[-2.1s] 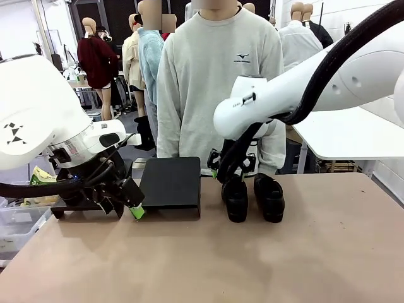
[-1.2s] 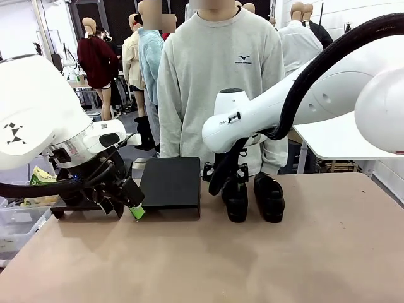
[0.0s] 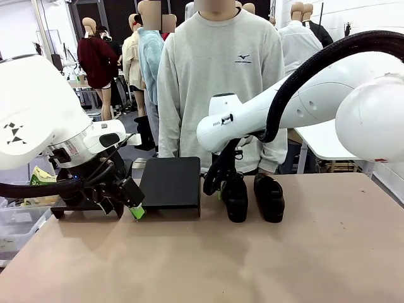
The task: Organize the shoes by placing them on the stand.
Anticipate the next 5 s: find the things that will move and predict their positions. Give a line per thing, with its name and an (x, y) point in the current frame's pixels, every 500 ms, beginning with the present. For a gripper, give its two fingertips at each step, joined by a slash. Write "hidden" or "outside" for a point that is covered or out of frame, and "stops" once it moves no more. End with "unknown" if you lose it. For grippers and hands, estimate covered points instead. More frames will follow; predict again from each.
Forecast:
black leather shoe: (235, 197) (234, 198) (224, 203) (218, 205) (217, 212) (216, 233) (217, 243) stops
robot's right gripper: (227, 199)/(219, 199) (224, 198)/(223, 198) (207, 196)/(206, 196) (208, 201)/(206, 201) (203, 213)/(202, 213) (204, 239)/(202, 239) (204, 248)/(196, 248) (209, 242)/(185, 243) (212, 237)/(180, 237) (211, 238)/(179, 237) (215, 217)/(182, 220)

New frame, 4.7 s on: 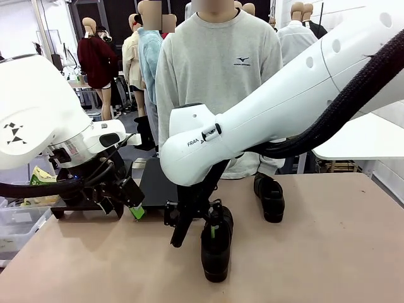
black leather shoe: (217, 244) (217, 244) (217, 244) (217, 244) (217, 244) (217, 244) (217, 244) (217, 244) (217, 244) (207, 231) (163, 172)
robot's left gripper: (139, 216)/(112, 211) (139, 216)/(112, 211) (147, 222)/(119, 217) (191, 233)/(161, 231) (206, 237)/(175, 233) (215, 239)/(184, 237) (213, 251)/(185, 249) (209, 251)/(195, 250) (203, 251)/(202, 251) (199, 240)/(198, 240) (144, 178)/(142, 178)
robot's right gripper: (211, 237)/(179, 236) (232, 208)/(197, 213) (301, 224)/(262, 228) (323, 236)/(282, 237) (316, 233)/(276, 235) stops

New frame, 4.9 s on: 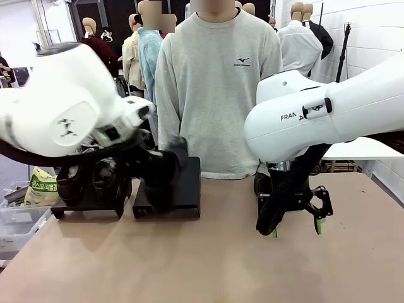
black leather shoe: (165, 174) (155, 167) (144, 160) (145, 161) (148, 168) (151, 174) (152, 178) stops
robot's left gripper: (156, 187)/(154, 187) (126, 170)/(125, 170) (127, 172)/(126, 172) (134, 170)/(133, 170) (135, 176)/(134, 176) (141, 182)/(140, 182) (142, 182)/(139, 183) (148, 176)/(133, 179) (148, 167)/(122, 173) (150, 170)/(124, 175) (163, 171)/(137, 175)

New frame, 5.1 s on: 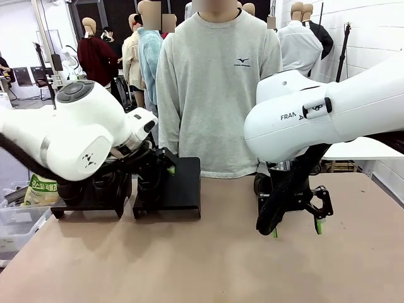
robot's left gripper: (171, 172)/(144, 176) (176, 207)/(144, 214) (162, 222)/(127, 226) stops
robot's right gripper: (317, 233)/(277, 235) (317, 233)/(277, 235) (317, 232)/(277, 234) (318, 177)/(284, 186) (290, 173)/(262, 177) (276, 188)/(249, 189) (275, 189)/(248, 190) (273, 192)/(248, 193) (271, 197)/(247, 198) (266, 200)/(253, 201) (262, 202)/(261, 202)

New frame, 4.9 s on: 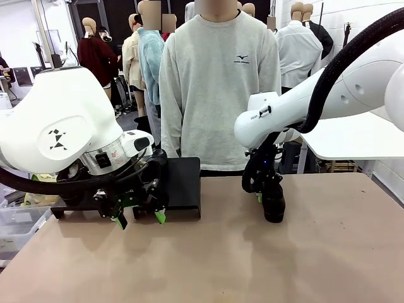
black leather shoe: (271, 198) (260, 196) (249, 222) (243, 244) (241, 250) (239, 255) stops
robot's left gripper: (161, 222)/(126, 226) (161, 222)/(126, 226) (161, 222)/(126, 226) (161, 222)/(126, 226) (161, 222)/(126, 226) (161, 222)/(126, 226) (161, 222)/(126, 226) (161, 222)/(126, 226) (161, 222)/(126, 226) (161, 222)/(126, 226) (179, 233)/(143, 237)
robot's right gripper: (263, 202)/(260, 202) (256, 200)/(255, 200) (232, 222)/(231, 222) (233, 253)/(231, 253) (233, 255)/(226, 255) (243, 249)/(217, 251) (247, 245)/(212, 247) (247, 245)/(212, 246) (249, 216)/(213, 219) (326, 207)/(291, 208) (357, 218)/(322, 218)

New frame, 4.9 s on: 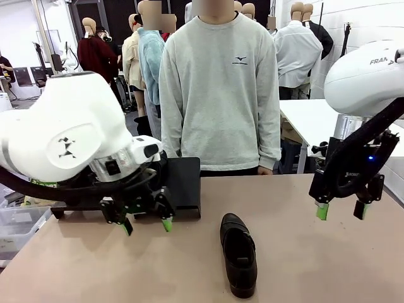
black leather shoe: (239, 255) (239, 255) (239, 255) (239, 255) (239, 255) (238, 255) (237, 256) (216, 215) (195, 181) (188, 174) (186, 173)
robot's left gripper: (170, 230)/(134, 233) (223, 233)/(186, 244) (230, 246)/(195, 255) (241, 263)/(205, 271) (236, 267)/(210, 271) (230, 271)/(221, 272) (227, 271)/(225, 271) (221, 231)/(220, 232) (177, 194)/(176, 194) (176, 195)/(175, 195) (163, 185)/(162, 185)

